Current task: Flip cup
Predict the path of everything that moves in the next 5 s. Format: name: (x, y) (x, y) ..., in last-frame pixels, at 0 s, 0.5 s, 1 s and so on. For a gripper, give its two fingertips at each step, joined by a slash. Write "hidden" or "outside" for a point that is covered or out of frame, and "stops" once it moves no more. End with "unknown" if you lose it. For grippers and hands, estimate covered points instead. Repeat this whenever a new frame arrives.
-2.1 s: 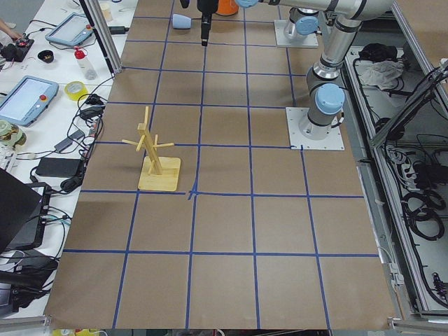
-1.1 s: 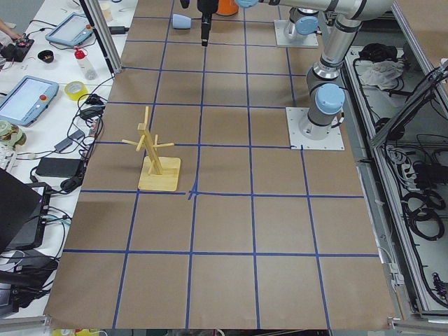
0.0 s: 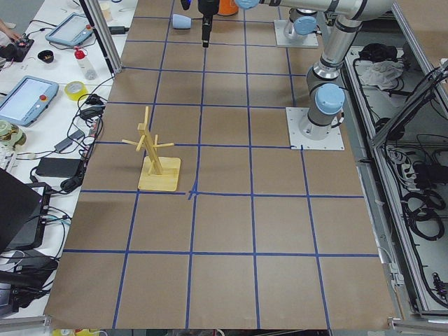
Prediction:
light blue cup: (181, 22) (181, 22) (181, 22) (181, 22) (181, 21) (180, 20) (178, 24) (175, 34) (180, 49) (185, 64) (189, 73)
robot's right gripper: outside outside (183, 14)/(184, 6) (181, 24)/(182, 17) (180, 29)/(181, 21) (180, 31)/(181, 24) (177, 27)/(177, 20) (177, 42)/(172, 34) (183, 62)/(172, 56) (192, 75)/(179, 72) (199, 80)/(186, 79)

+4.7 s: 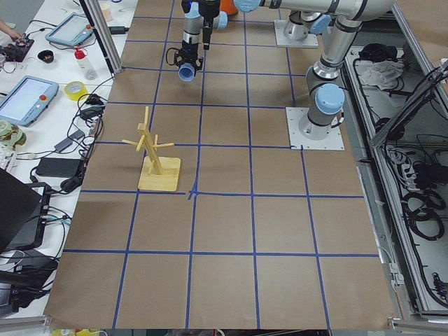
light blue cup: (187, 71) (191, 74) (195, 78) (196, 79) (195, 79) (195, 79) (195, 79) (195, 79) (195, 79) (195, 79) hidden
robot's left gripper: (206, 50)/(208, 37) (207, 51)/(208, 37) (207, 50)/(209, 36) (208, 51)/(209, 37) (208, 51)/(209, 37) (208, 51)/(209, 36) (205, 55)/(206, 37) (196, 71)/(198, 52) (190, 76)/(190, 58) (188, 83)/(188, 65) (192, 88)/(192, 70)
robot's right gripper: (196, 78)/(182, 76) (201, 81)/(187, 79) (202, 82)/(189, 81) (203, 83)/(190, 83) (202, 78)/(186, 76) (199, 58)/(187, 49) (201, 35)/(200, 24) (209, 4)/outside outside stops

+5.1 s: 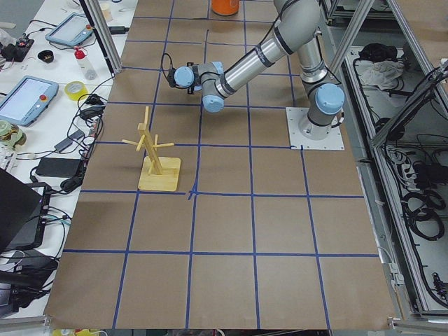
light blue cup: hidden hidden hidden hidden (186, 76) (183, 82) (176, 93) (170, 104) (167, 111) (168, 112) (170, 113)
robot's left gripper: (193, 88)/(192, 70) (194, 85)/(192, 68) (192, 80)/(192, 69) (192, 72)/(192, 70) (189, 66)/(189, 65) (183, 78)/(182, 77) (177, 92)/(177, 91) (169, 99)/(169, 98) (167, 103)/(167, 102) (167, 106)/(167, 104) (166, 107)/(168, 97)

